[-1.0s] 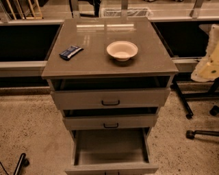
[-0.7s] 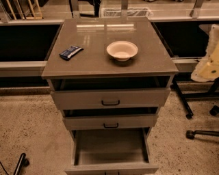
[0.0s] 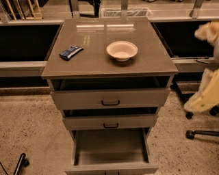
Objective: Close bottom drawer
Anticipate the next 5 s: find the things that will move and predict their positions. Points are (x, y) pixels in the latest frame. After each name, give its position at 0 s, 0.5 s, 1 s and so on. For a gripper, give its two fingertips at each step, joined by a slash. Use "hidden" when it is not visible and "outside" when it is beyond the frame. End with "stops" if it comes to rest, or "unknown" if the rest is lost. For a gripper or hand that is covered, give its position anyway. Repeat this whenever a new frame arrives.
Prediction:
robot gripper with yellow fingers: (196, 34)/(185, 108) (184, 77)/(178, 135) (181, 86)/(178, 143) (165, 104)/(163, 155) (149, 122)/(149, 167) (138, 134)/(139, 174) (139, 133)/(138, 173) (138, 129)/(133, 166) (141, 123)/(133, 158) (140, 127)/(133, 159) (136, 137)/(132, 163)

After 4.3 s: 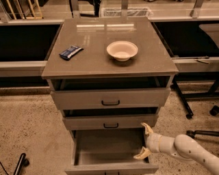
grey drawer with black handle: (112, 152) (112, 152) (112, 152) (112, 152) (112, 152) (112, 151) (112, 150) (112, 148) (111, 141) (111, 139) (111, 139)
robot gripper with yellow fingers: (141, 123)/(134, 158) (137, 134)/(133, 162) (133, 144)/(131, 166) (130, 157)/(130, 169) (130, 167)/(130, 171) (130, 172)/(131, 174) (130, 168)/(132, 174) (129, 165)/(132, 174) (130, 151)/(133, 174) (124, 152)/(125, 166) (121, 153)/(121, 156)

